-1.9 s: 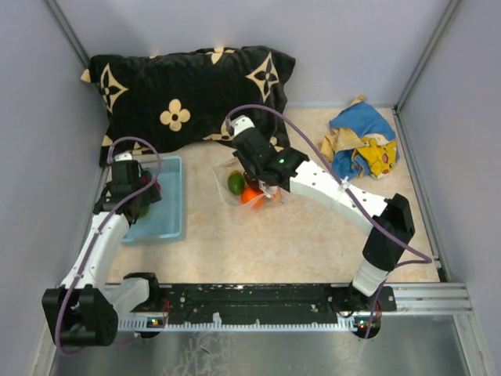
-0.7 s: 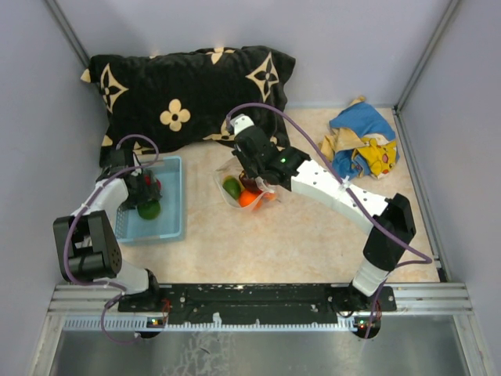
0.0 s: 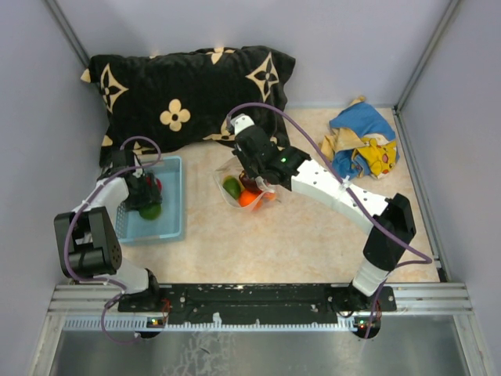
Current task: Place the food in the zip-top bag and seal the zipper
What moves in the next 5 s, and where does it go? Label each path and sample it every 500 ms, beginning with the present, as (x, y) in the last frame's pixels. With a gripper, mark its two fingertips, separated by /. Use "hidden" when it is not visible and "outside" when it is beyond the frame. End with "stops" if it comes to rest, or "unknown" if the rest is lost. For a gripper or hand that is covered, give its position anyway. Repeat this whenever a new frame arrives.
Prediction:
green-yellow citrus fruit: (150, 209) (154, 192) (190, 187) (216, 189) (231, 184) (231, 182) (238, 191) (243, 198) stops
robot's left gripper: (141, 208)/(160, 201) (144, 188)/(164, 182) (183, 181)/(200, 182) (211, 178)/(223, 189) (227, 172)/(242, 188) (225, 170)/(242, 185) (222, 165)/(243, 181) (211, 161)/(234, 173) (176, 168)/(203, 172) (148, 174)/(174, 169) (137, 177)/(162, 169)

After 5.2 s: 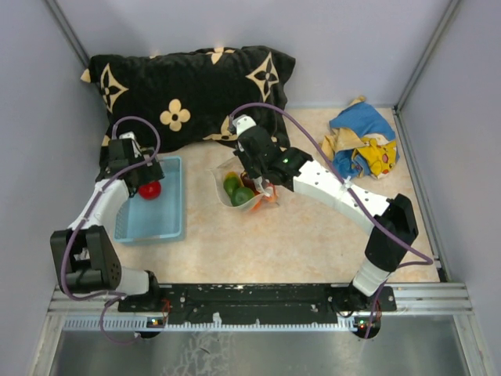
clear zip-top bag: (245, 186) (251, 186) (257, 187) (264, 187) (276, 186) (281, 185) (277, 186) (275, 188) (263, 189) (259, 190) (259, 190)
green-yellow citrus fruit: (243, 198) (248, 198) (253, 199) (259, 199) (269, 195) (272, 193) (265, 193) (261, 191) (250, 198) (246, 198) (246, 197)
bright red apple: (149, 189) (150, 186) (151, 182) (152, 179) (162, 174) (180, 174) (209, 181) (232, 178) (245, 176) (245, 174) (245, 171)
green avocado: (232, 186) (237, 187) (242, 187) (248, 188) (265, 183) (274, 181) (267, 182) (263, 184) hidden hidden hidden
orange fruit: (251, 201) (257, 201) (263, 201) (269, 202) (282, 201) (287, 200) (277, 200) (274, 200) (262, 205) (257, 206) (256, 205)
dark purple apple: (250, 182) (255, 182) (260, 182) (266, 182) (284, 183) (293, 184) (287, 184) (283, 185) (271, 187) (267, 188) (267, 189)
robot's left gripper: (135, 182)/(159, 174) (137, 189)/(158, 180) (143, 192)/(162, 184) (145, 185)/(164, 176) (151, 175)/(169, 169) (177, 174)/(196, 173) (205, 179)/(221, 180) (230, 174)/(246, 179) (241, 169)/(258, 178) (238, 168)/(258, 177) (236, 165)/(257, 173)
robot's right gripper: (249, 164)/(250, 164) (249, 164)/(250, 164) (251, 164)/(251, 164) (269, 161)/(269, 161) (294, 156)/(294, 156) (281, 165)/(282, 165) (270, 166)/(271, 166) (264, 169)/(265, 169) (261, 168)/(262, 167) (259, 171)/(260, 171) (259, 172)/(259, 172)

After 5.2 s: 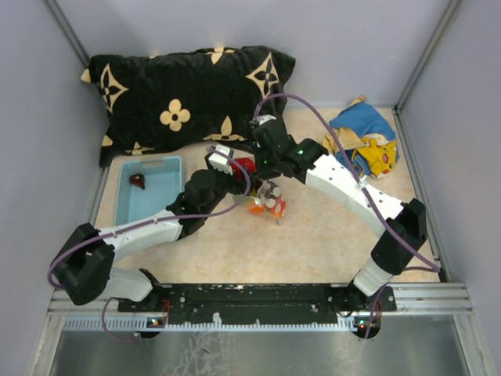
bright red apple: (244, 170) (244, 173) (243, 177) (241, 177) (239, 176) (239, 176) stops
robot's left gripper: (235, 164)/(257, 172) (234, 160)/(257, 167) (226, 163)/(250, 170) (209, 186)/(230, 188) (227, 183)/(227, 183) (225, 183)/(227, 183) (188, 169)/(207, 169) (146, 173)/(169, 167) (130, 179)/(151, 169) (129, 186)/(147, 175) (129, 188)/(147, 176)
robot's right gripper: (258, 173)/(259, 172) (259, 174)/(259, 174) (257, 173)/(258, 173) (256, 172)/(256, 172) (260, 170)/(261, 170) (266, 164)/(267, 164) (264, 164)/(264, 164) (259, 164)/(260, 164) (257, 165)/(258, 165) stops

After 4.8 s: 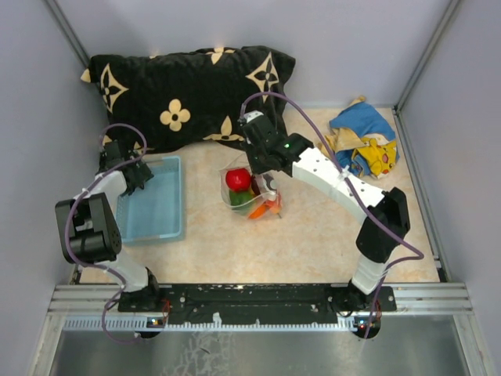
robot's left gripper: (129, 189)/(147, 177) (130, 190)/(147, 179) (133, 186)/(148, 179) (141, 183)/(157, 177) (139, 183)/(156, 176) (143, 180)/(154, 176) (144, 157)/(156, 152) (183, 160)/(194, 159) (214, 173)/(223, 176) (234, 176)/(243, 180) (224, 174)/(239, 180)
robot's right gripper: (255, 166)/(255, 166) (254, 168)/(254, 168) (252, 169)/(253, 169) (252, 169)/(253, 169) (252, 171)/(253, 170) (251, 170)/(252, 170) (252, 170)/(252, 170) (251, 167)/(252, 167) (248, 166)/(248, 166) stops

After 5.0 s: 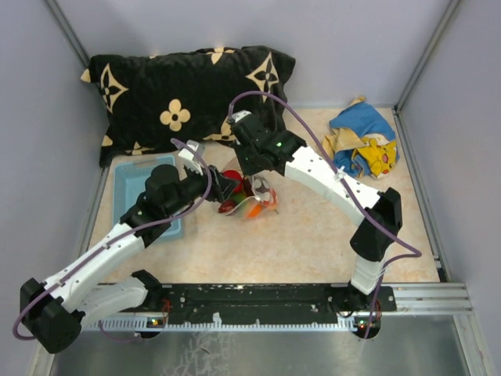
clear zip-top bag: (245, 190) (245, 190) (242, 190) (233, 190) (230, 191) (227, 192) (226, 193) (226, 193) (228, 195) (230, 197) (229, 201)
green-yellow citrus fruit: (237, 203) (237, 203) (234, 204) (222, 208) (218, 208) (214, 209) (211, 209) (211, 210) (214, 212) (218, 214) (225, 215)
bright red apple: (230, 182) (229, 182) (226, 183) (219, 187) (216, 188) (213, 189) (211, 190) (211, 190) (212, 192) (214, 195) (213, 197)
orange fruit: (253, 209) (253, 209) (250, 210) (242, 216) (239, 218) (236, 219) (234, 219) (235, 220) (238, 220) (241, 221) (246, 219)
dark purple apple: (253, 186) (253, 187) (249, 187) (239, 187) (235, 188) (232, 188) (230, 189) (231, 189) (233, 190) (235, 193) (236, 194)
robot's left gripper: (224, 174)/(239, 181) (202, 185)/(219, 188) (216, 195)/(216, 195) (214, 187)/(214, 187) (210, 188)/(210, 188) (208, 188)/(208, 188) (207, 189)/(207, 189) (207, 190)/(207, 190) (201, 187)/(202, 187) (203, 162)/(220, 173) (245, 165)/(252, 187)
robot's right gripper: (245, 169)/(245, 168) (244, 168)/(244, 168) (243, 170)/(243, 170) (252, 169)/(260, 164) (272, 207)/(280, 196) (256, 208)/(262, 197) (250, 198)/(255, 189) (251, 194)/(252, 193) (255, 187)/(255, 186) stops

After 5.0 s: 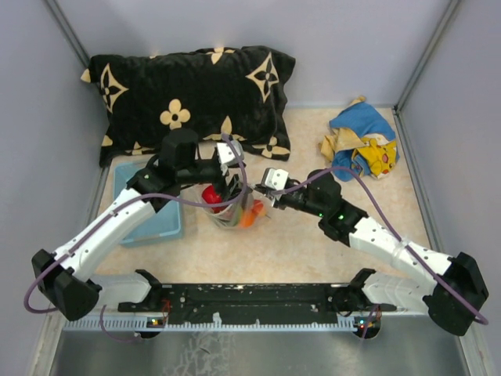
clear zip-top bag: (229, 201) (231, 202) (232, 203) (231, 204) (229, 204) (229, 204) (229, 204) (233, 206) (231, 207) (232, 207) (239, 205)
bright red apple: (213, 197) (215, 198) (217, 199) (214, 199) (211, 200) (212, 200) (212, 200) (214, 202) (213, 201) (214, 201) (223, 199)
small dark red fruit: (223, 214) (224, 217) (225, 219) (222, 215) (219, 216) (220, 216) (221, 216) (219, 214) (212, 214) stops
robot's left gripper: (246, 167)/(253, 190) (256, 178)/(256, 197) (256, 192)/(256, 192) (251, 191)/(251, 191) (247, 191)/(247, 191) (248, 192)/(248, 192) (248, 191)/(248, 191) (244, 186)/(244, 186) (246, 190)/(246, 190) (247, 191)/(247, 191) (244, 183)/(244, 184)
robot's right gripper: (254, 186)/(254, 185) (254, 189)/(254, 189) (254, 190)/(255, 189) (257, 189)/(258, 188) (260, 191)/(262, 185) (249, 203)/(252, 189) (250, 189)/(251, 189) (262, 184)/(262, 183) (253, 197)/(257, 184) (251, 186)/(251, 186) (264, 177)/(265, 176)

